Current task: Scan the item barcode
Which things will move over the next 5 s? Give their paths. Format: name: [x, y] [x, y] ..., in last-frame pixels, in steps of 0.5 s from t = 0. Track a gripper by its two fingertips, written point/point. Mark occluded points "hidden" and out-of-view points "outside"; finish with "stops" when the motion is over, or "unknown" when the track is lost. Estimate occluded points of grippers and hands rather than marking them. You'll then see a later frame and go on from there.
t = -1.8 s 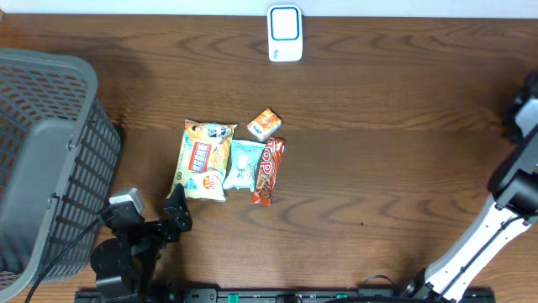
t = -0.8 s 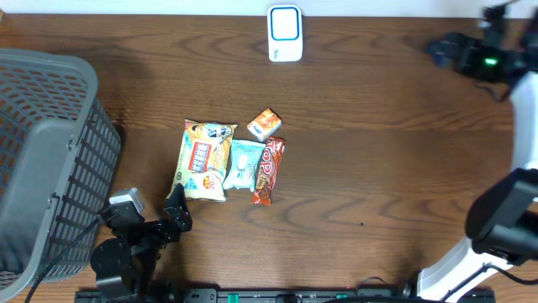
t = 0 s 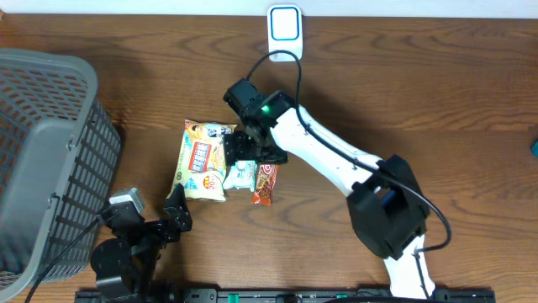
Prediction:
light blue packet: [244, 165] [244, 165] [237, 165] [258, 178] [268, 178] [266, 175] [298, 180] [325, 179] [336, 169] [339, 167] [339, 160]
red candy bar: [268, 171] [268, 171] [272, 173] [285, 182] [303, 191] [303, 191] [313, 188] [319, 183] [317, 176] stops
robot's right gripper: [230, 161]/[265, 161] [232, 165]/[257, 170] [240, 173]/[242, 174] [268, 184]/[268, 184] [271, 183]/[271, 183] [268, 179]/[268, 179] [295, 191]/[295, 191] [351, 182]/[356, 181] [340, 152]/[382, 145] [325, 178]/[363, 163] [331, 179]/[366, 160]

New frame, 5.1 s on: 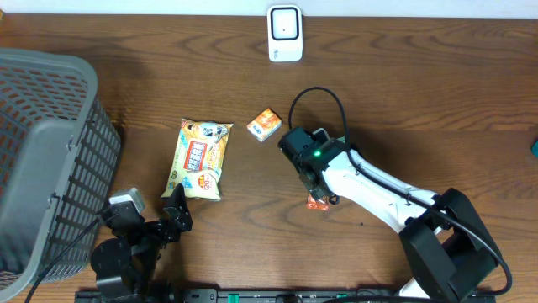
light blue packet: [340, 158] [341, 157] [343, 156] [319, 182] [306, 197] [304, 199] [298, 183] [303, 141] [323, 82] [307, 44] [301, 22]
robot's right gripper: [326, 181]/[359, 161] [333, 178]/[364, 157] [354, 171]/[355, 170] [322, 193]/[322, 193] [310, 214]/[310, 214] [310, 213]/[310, 213] [305, 201]/[305, 201] [304, 155]/[304, 155] [329, 99]/[329, 99] [319, 40]/[319, 40] [306, 27]/[306, 27]

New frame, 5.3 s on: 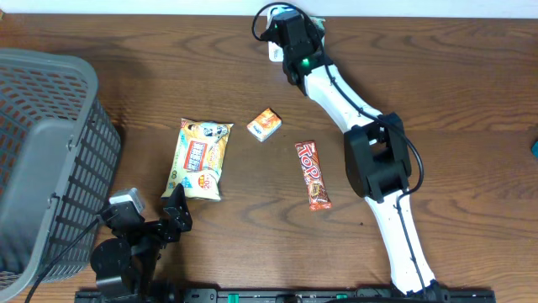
light blue packet: [306, 25] [429, 71] [460, 83] [491, 96] [522, 109] stops
red candy bar: [313, 175] [313, 175] [313, 175] [313, 175] [313, 175] [313, 175] [313, 175] [308, 180] [287, 198] [273, 194] [266, 195]
robot's right gripper: [311, 30]/[311, 30] [431, 71]/[431, 71] [526, 112]/outside [528, 59]/outside [342, 68]/[388, 78] [286, 182]/[317, 173] [300, 179]/[314, 174] [312, 186]/[318, 184] [290, 208]/[290, 208] [277, 209]/[277, 209] [270, 207]/[270, 207]

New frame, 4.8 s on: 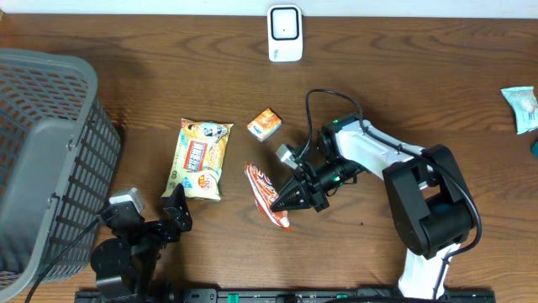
red candy bar: [266, 196] [266, 194] [266, 194] [266, 195] [261, 183] [274, 120] [288, 69] [293, 45] [389, 71] [498, 116] [498, 116]
robot's right gripper: [271, 208]/[271, 208] [270, 206]/[270, 206] [270, 206]/[270, 206] [271, 208]/[271, 208] [267, 193]/[267, 193] [272, 140]/[272, 140] [297, 70]/[297, 70] [293, 53]/[293, 53] [398, 78]/[398, 78] [501, 109]/[534, 117] [416, 30]/[451, 50]

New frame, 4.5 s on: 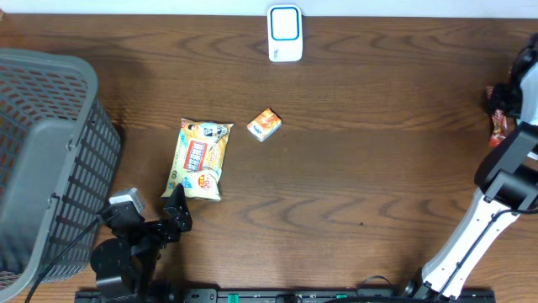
small orange pack: [264, 125] [264, 125] [264, 125] [264, 125] [264, 125] hidden [269, 125] [270, 126] hidden [283, 122] [283, 122]
robot's right gripper: [501, 109]/[534, 117] [416, 30]/[451, 50] [273, 104]/[312, 104] [265, 127]/[302, 128] [257, 112]/[290, 113] [245, 109]/[248, 108] [264, 146]/[264, 146] [238, 112]/[241, 111] [279, 135]/[279, 135] [293, 100]/[305, 97] [288, 114]/[300, 112]

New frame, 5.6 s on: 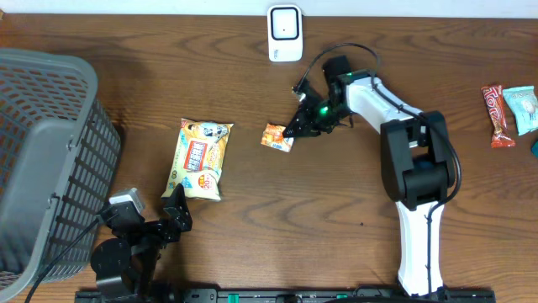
small orange pack: [277, 137] [296, 159] [297, 188] [298, 198] [298, 195] [294, 185] [287, 142] [289, 61] [291, 20] [292, 7] hidden
robot's right gripper: [286, 134]/[286, 134] [304, 159]/[304, 159] [302, 196]/[302, 196] [306, 196]/[306, 196] [305, 193]/[305, 193] [303, 189]/[303, 189] [293, 139]/[293, 139] [302, 55]/[302, 55] [301, 16]/[301, 16] [303, 14]/[303, 14] [416, 34]/[416, 34]

